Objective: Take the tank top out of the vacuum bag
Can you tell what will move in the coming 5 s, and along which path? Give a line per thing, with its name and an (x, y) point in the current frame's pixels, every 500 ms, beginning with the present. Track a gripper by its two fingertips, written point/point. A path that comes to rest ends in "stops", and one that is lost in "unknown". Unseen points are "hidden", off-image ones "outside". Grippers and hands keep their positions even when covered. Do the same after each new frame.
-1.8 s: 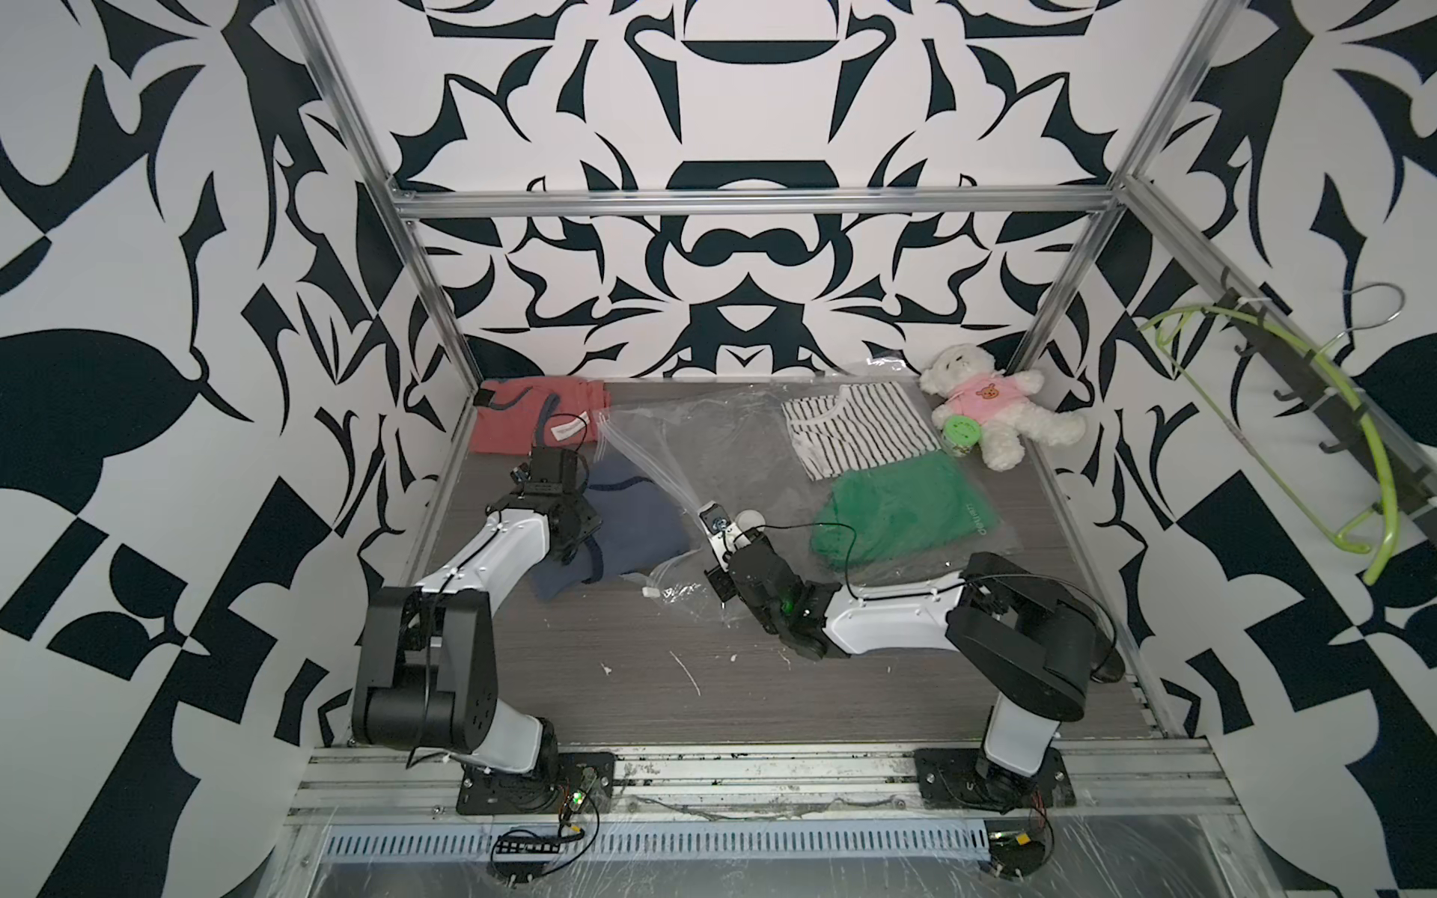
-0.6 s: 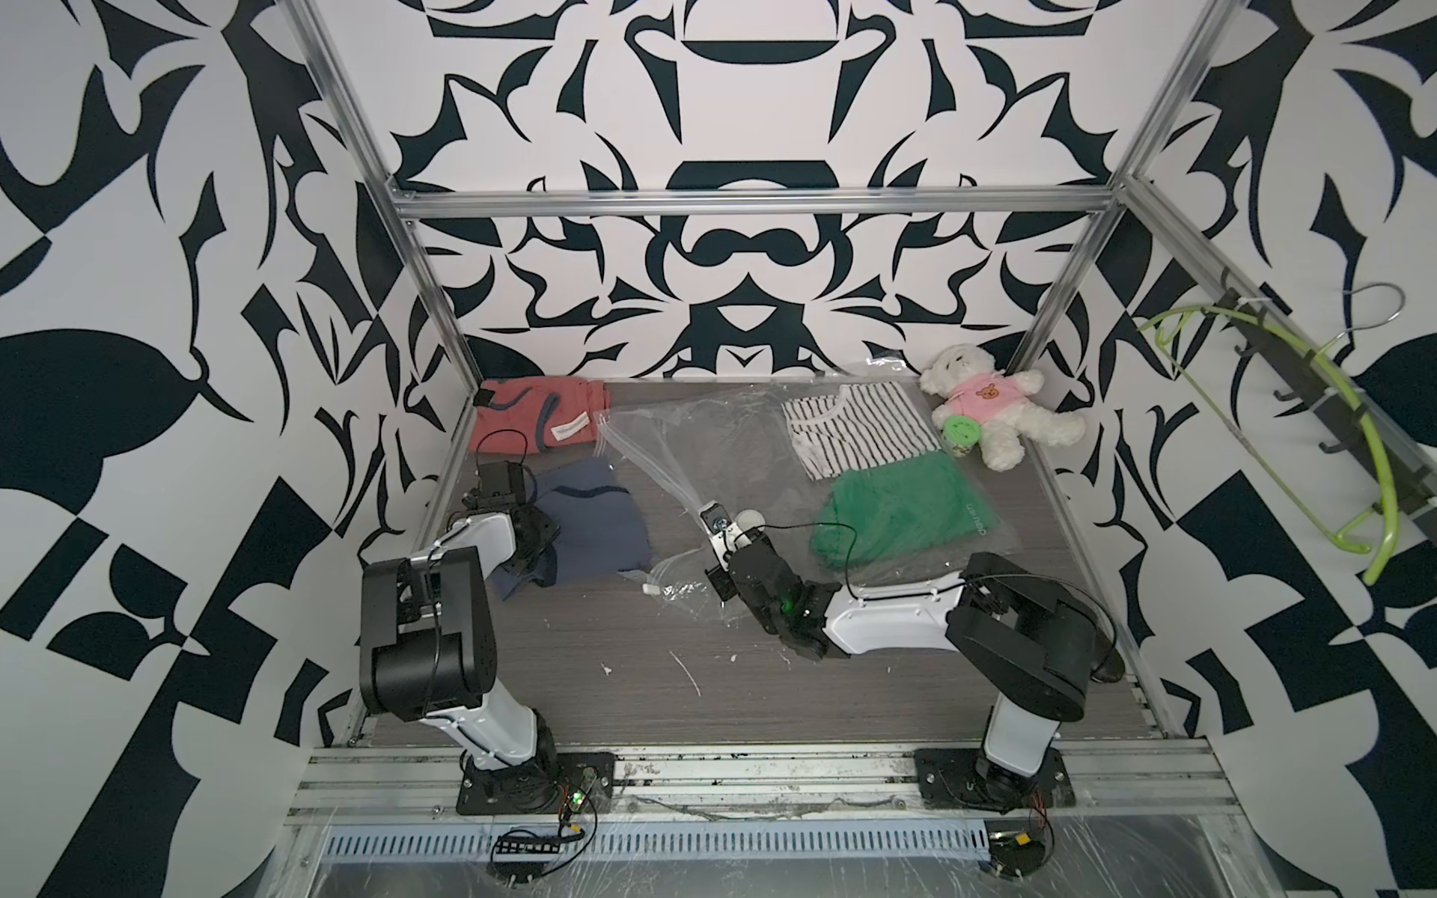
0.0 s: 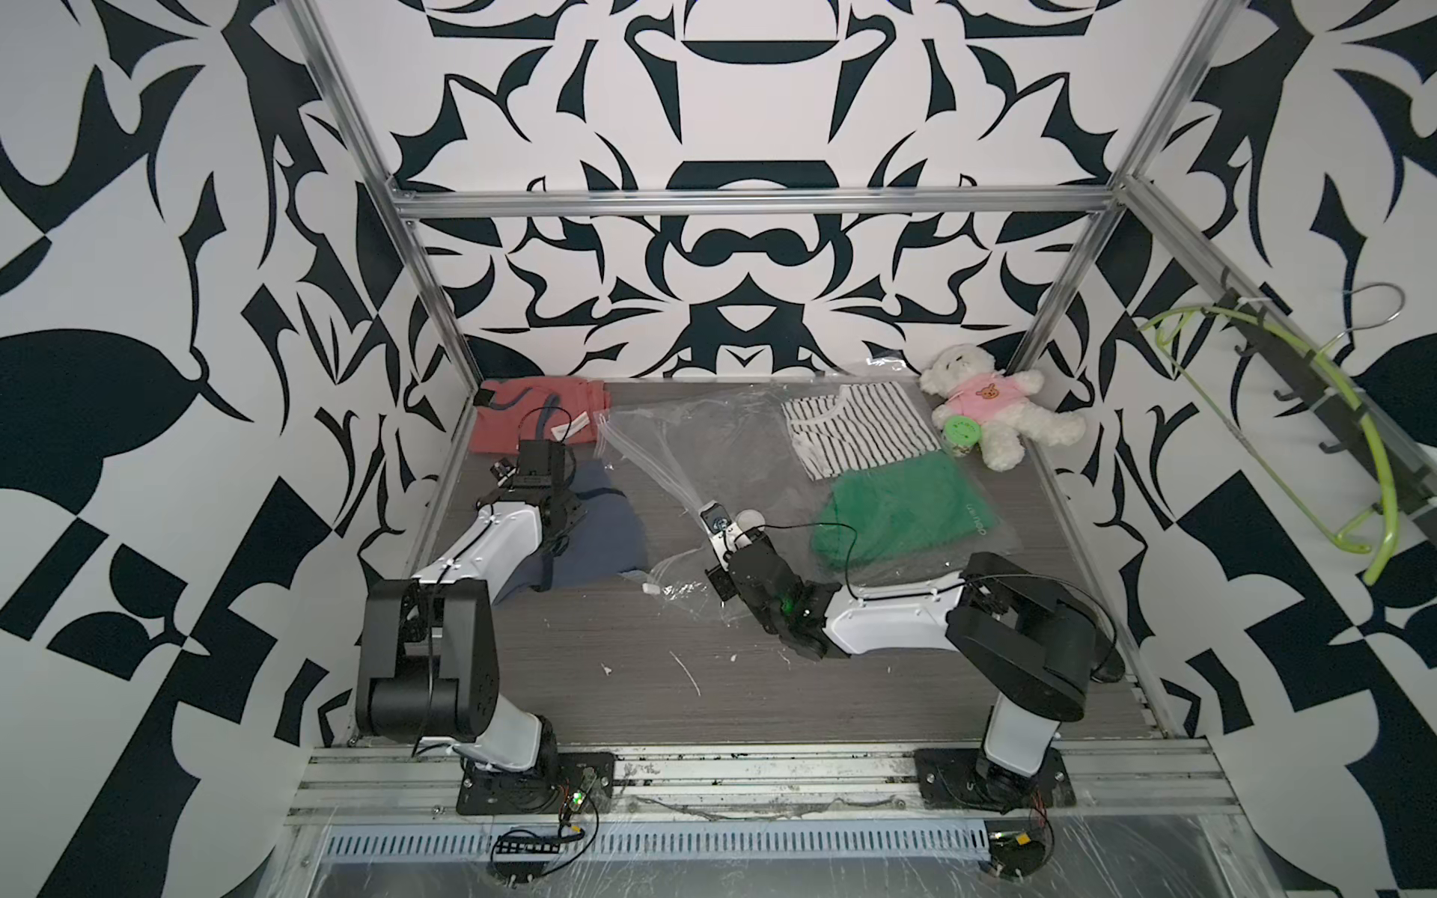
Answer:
navy blue tank top: (568, 528) (557, 528) (548, 527) (542, 524) (537, 520) (531, 515) stops
robot's left gripper: (545, 530)/(565, 512) (541, 547)/(558, 528) (519, 549)/(539, 531) (502, 541)/(523, 522) (498, 567)/(518, 548) (489, 541)/(509, 524) (481, 524)/(504, 508) (557, 501)/(582, 486) (566, 538)/(591, 524) (523, 519)/(567, 498) (496, 535)/(541, 517)

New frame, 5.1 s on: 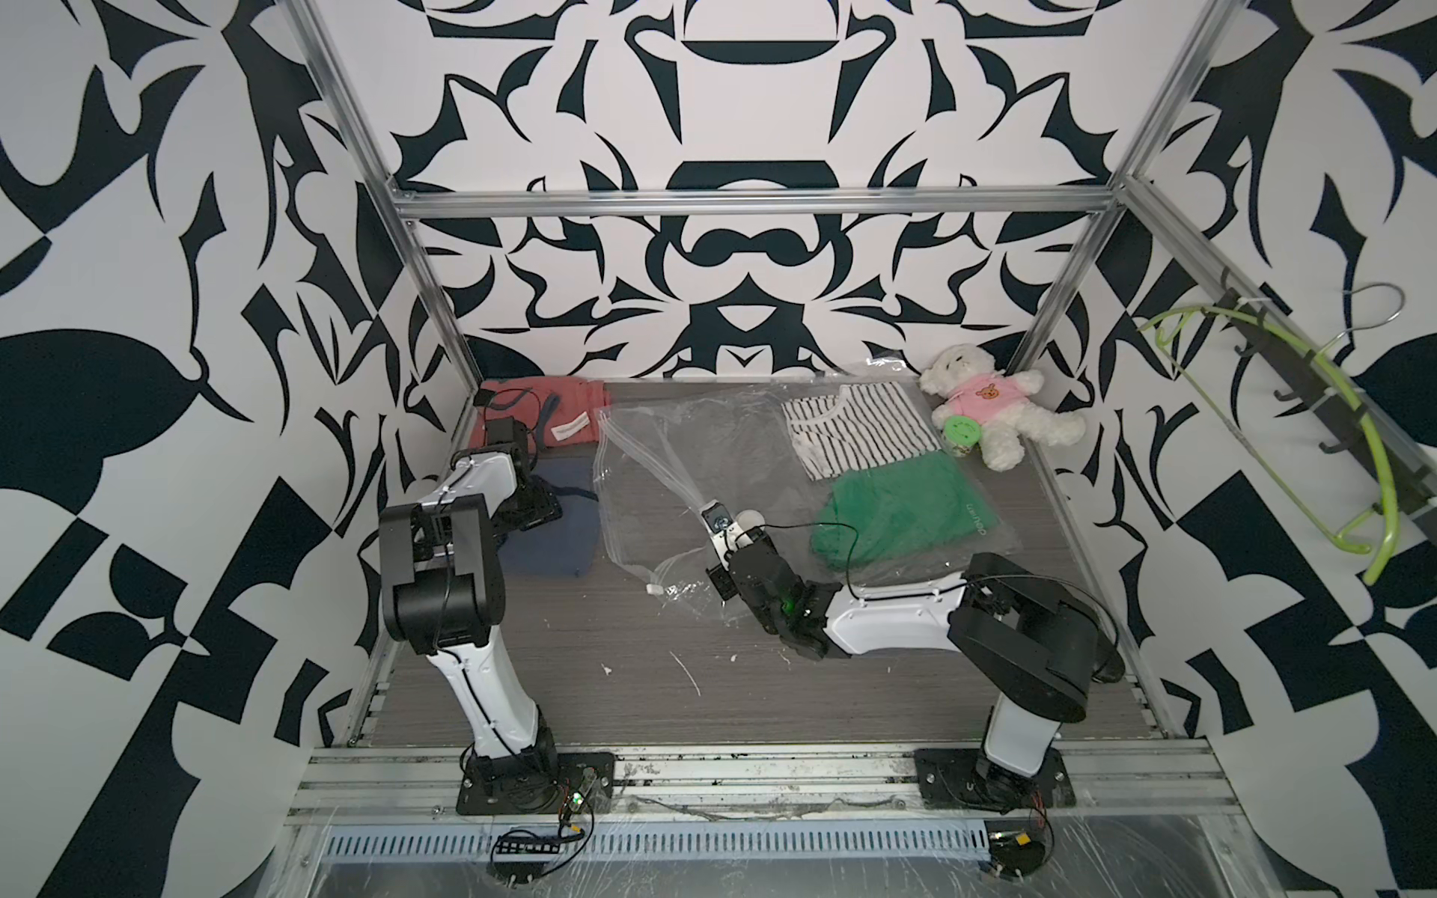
robot's left gripper: (499, 536)/(544, 519) (499, 526)/(543, 510) (503, 516)/(548, 507) (502, 517)/(547, 508) (506, 481)/(552, 461) (616, 498)/(624, 495) (655, 499)/(664, 496) (684, 495)/(695, 492) (702, 497)/(717, 492) (697, 487)/(714, 481) (688, 495)/(698, 492)
robot's right gripper: (718, 530)/(718, 530) (718, 530)/(718, 530) (718, 530)/(718, 530) (718, 530)/(718, 530) (711, 530)/(711, 530) (702, 520)/(702, 520) (700, 516)/(700, 516) (711, 504)/(711, 504) (715, 502)/(715, 502) (720, 500)/(720, 500) (730, 490)/(730, 490)

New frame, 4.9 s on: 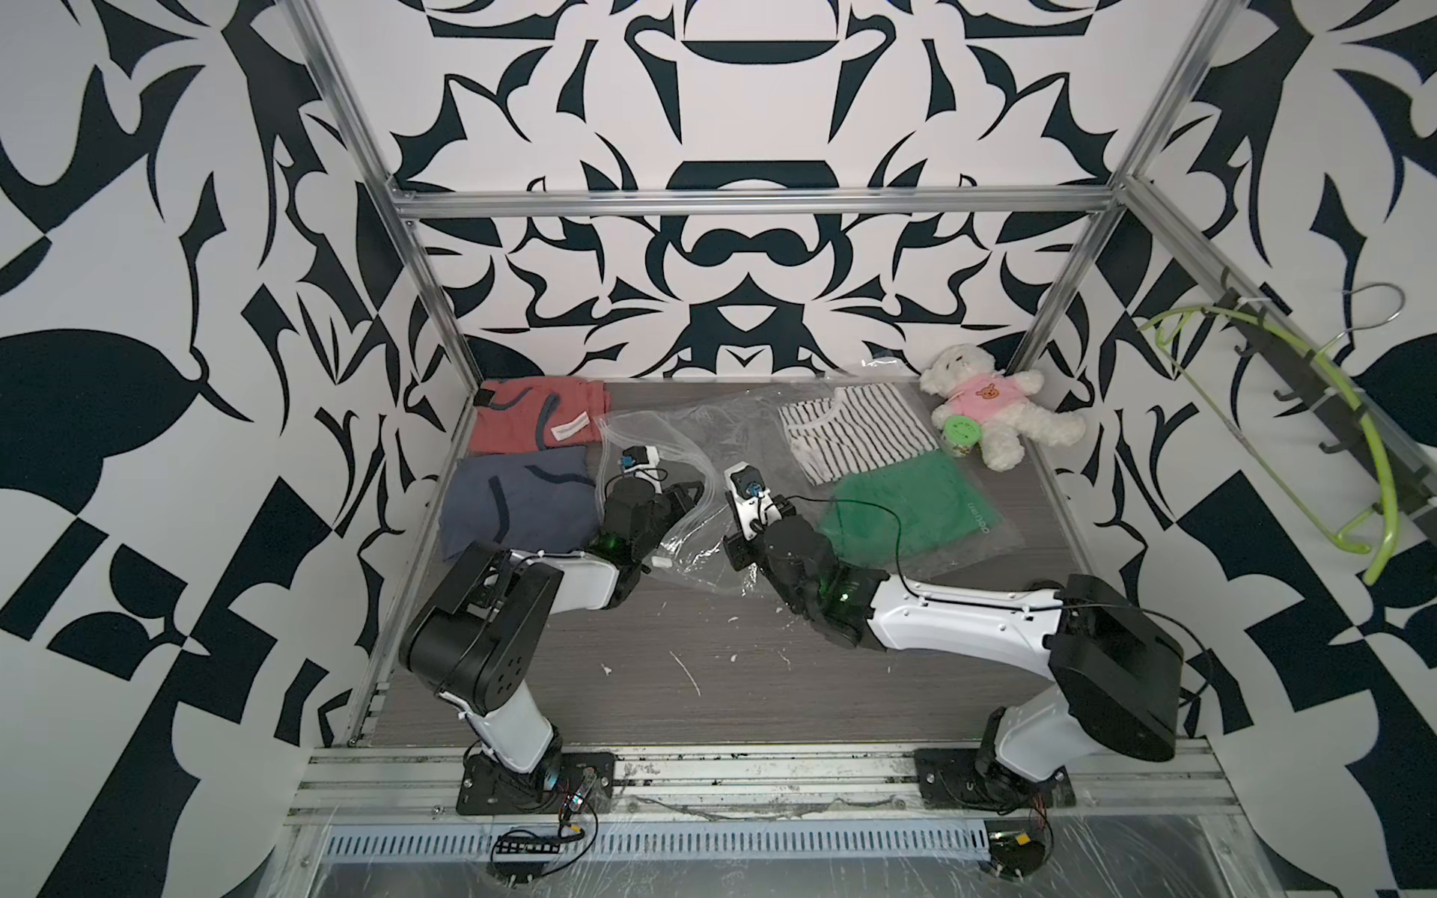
robot's left gripper: (688, 488)/(701, 484) (703, 504)/(707, 503) (721, 497)/(724, 496) (743, 489)/(752, 487) (762, 485)/(779, 481) (778, 491)/(797, 486) (786, 515)/(802, 510) (809, 527)/(828, 524) (825, 527)/(843, 525) (835, 531)/(852, 529) (839, 531)/(847, 529)

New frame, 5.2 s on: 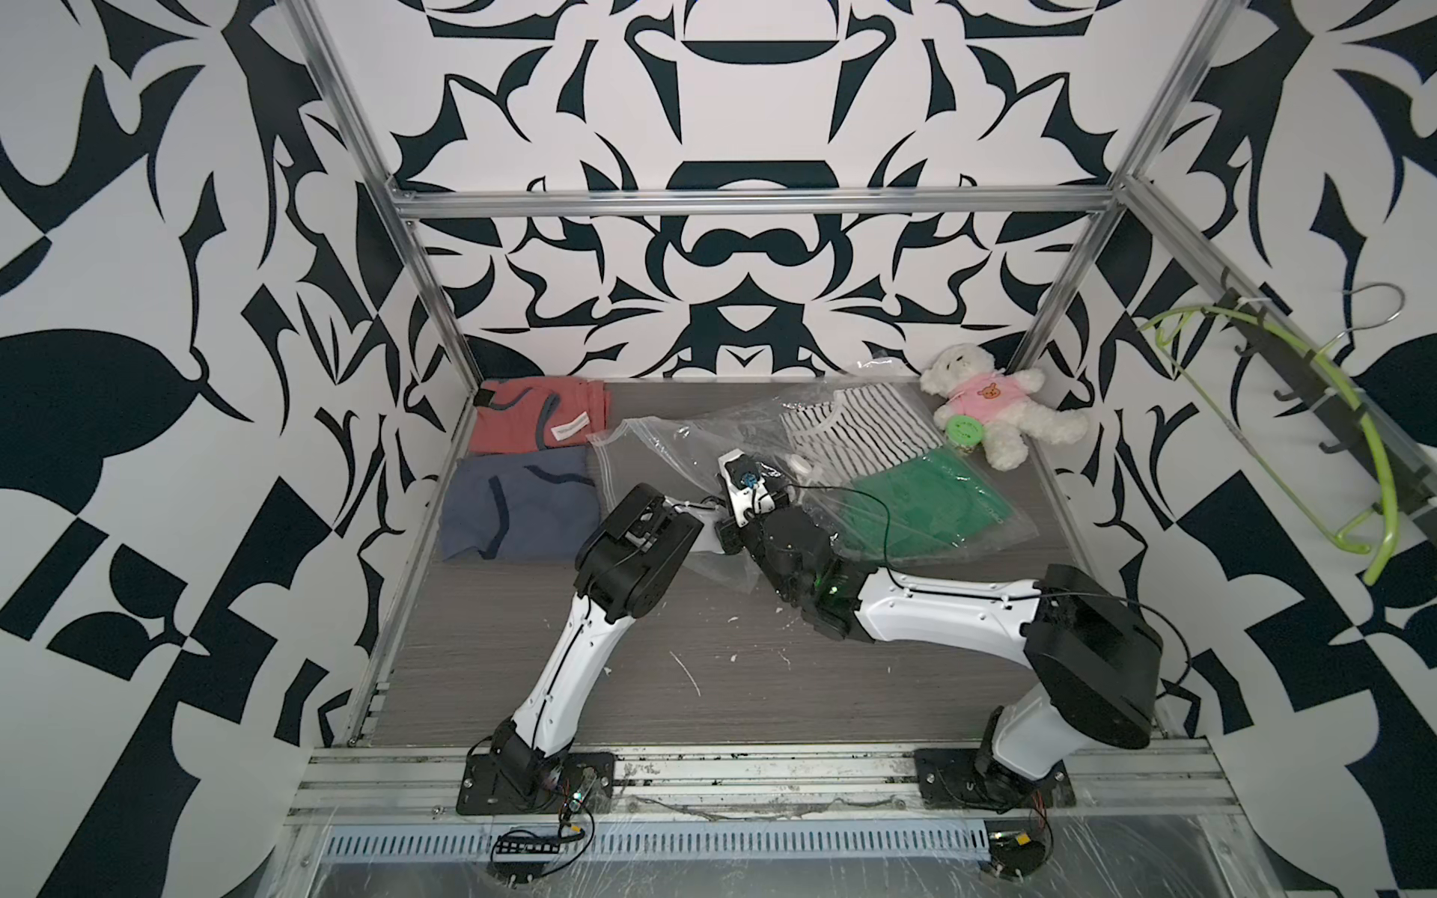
green tank top: (921, 503) (916, 507) (909, 510) (899, 511) (889, 513) (885, 514) (885, 514) (886, 514) (887, 514) (864, 519) (829, 523)
robot's left gripper: (842, 529)/(844, 529) (845, 529)/(845, 529) (824, 529)/(825, 529) (808, 536)/(809, 536) (792, 529)/(793, 529) (781, 524)/(783, 523) (780, 528)/(811, 519) (801, 527)/(830, 521) (811, 527)/(811, 527) (787, 527)/(788, 527) (760, 513)/(761, 513)
robot's right gripper: (718, 478)/(718, 478) (733, 493)/(733, 493) (732, 493)/(732, 493) (737, 500)/(737, 500) (744, 500)/(744, 500) (757, 506)/(757, 506) (758, 508)/(758, 508) stops

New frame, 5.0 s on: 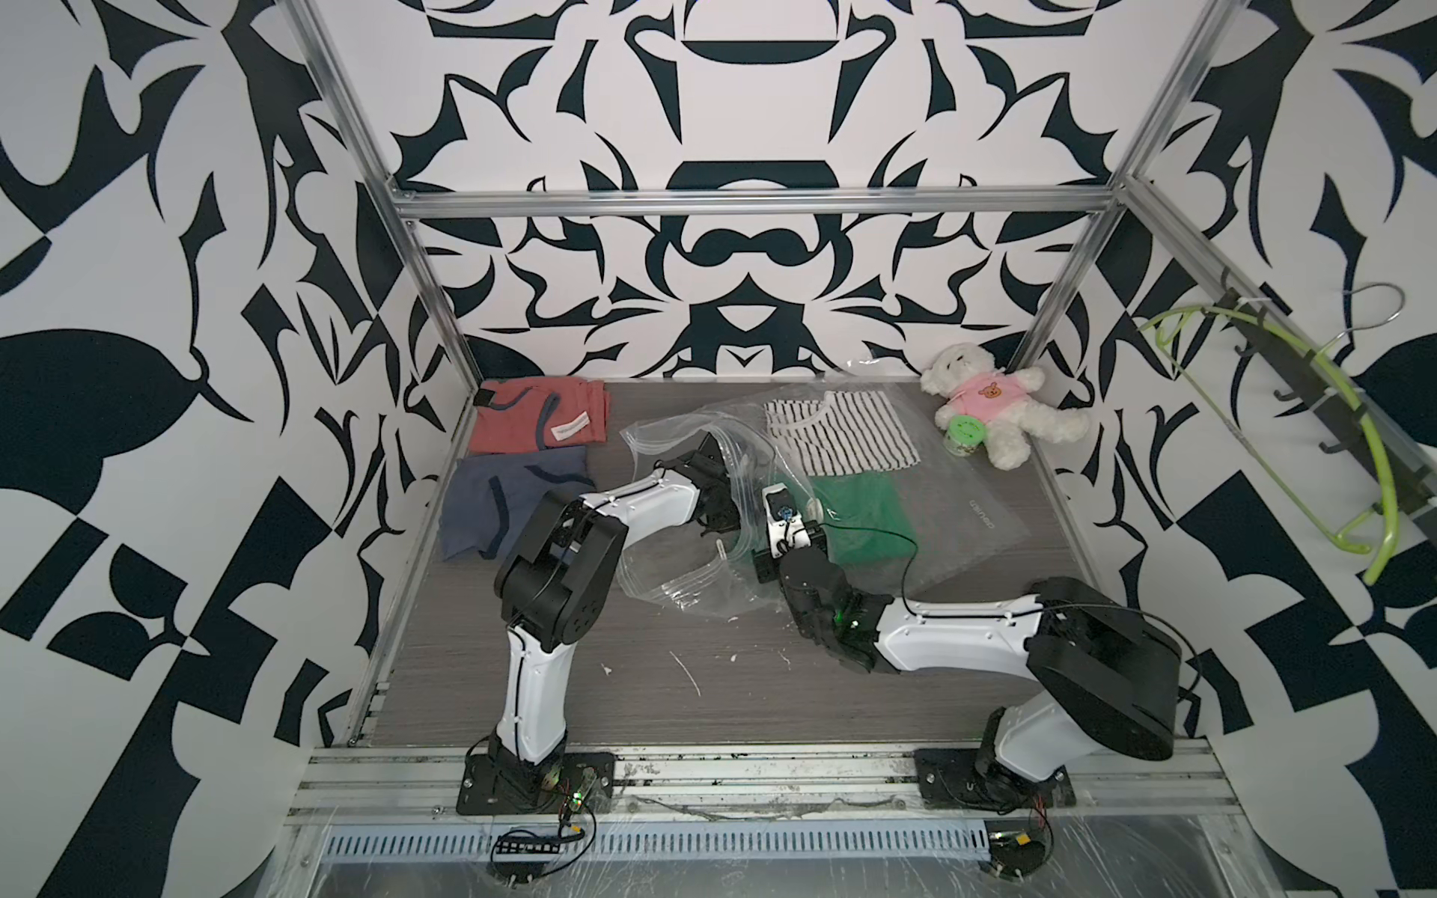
green tank top: (829, 523) (813, 525) (795, 525) (777, 525) (765, 527) (740, 530) (724, 538) (706, 537) (690, 544) (655, 560) (636, 572)
clear plastic vacuum bag: (811, 494) (807, 494) (804, 496) (800, 496) (797, 498) (792, 498) (790, 499) (787, 502) (784, 505) (773, 516) (768, 520)
robot's left gripper: (760, 513)/(761, 513) (736, 529)/(737, 528) (726, 519)/(727, 518) (713, 514)/(714, 513) (696, 534)/(697, 533) (682, 522)/(684, 521) (663, 531)/(664, 530) (652, 526)/(653, 526) (636, 548)/(637, 548) (591, 571)/(592, 570) (564, 590)/(565, 589)
robot's right gripper: (769, 508)/(769, 508) (756, 516)/(786, 506) (747, 522)/(783, 507) (755, 519)/(797, 504) (815, 491)/(859, 491) (933, 462)/(970, 485) (938, 501)/(966, 522) (842, 495)/(869, 505) (847, 523)/(874, 534) stops

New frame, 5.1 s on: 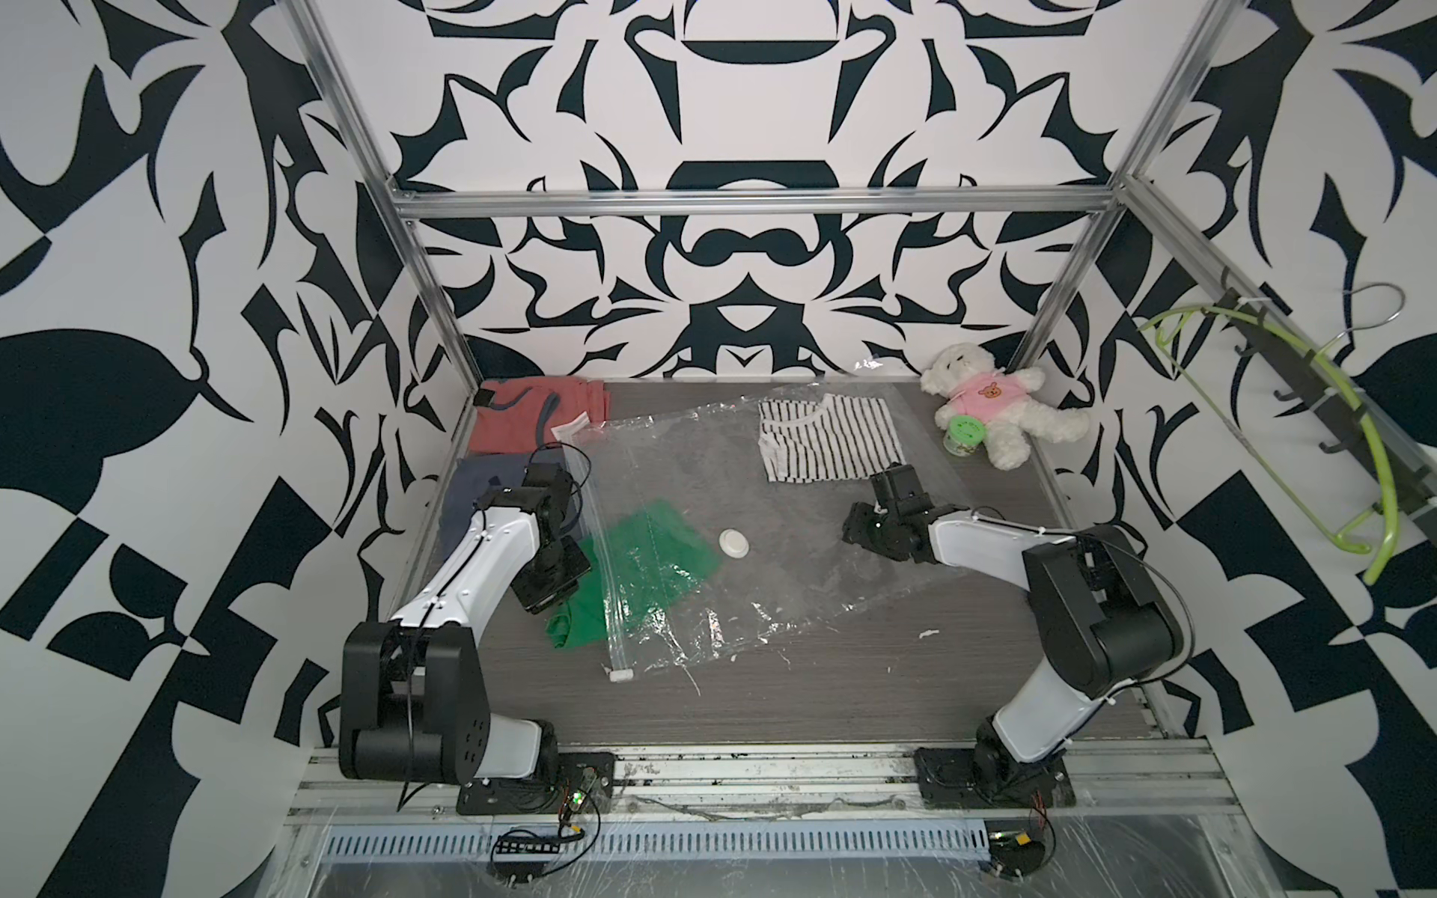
green tank top: (633, 575) (608, 588) (575, 602) (576, 602) (572, 603) (562, 605) (550, 604) (543, 602) (541, 602) (531, 605) (510, 611)
robot's left gripper: (560, 597)/(561, 596) (533, 616)/(534, 616) (477, 620)/(516, 588) (514, 598)/(548, 562) (523, 632)/(547, 592) (504, 639)/(523, 596) (463, 647)/(482, 603) (491, 577)/(522, 539) (541, 616)/(569, 579) (526, 624)/(549, 583) (502, 641)/(526, 598)

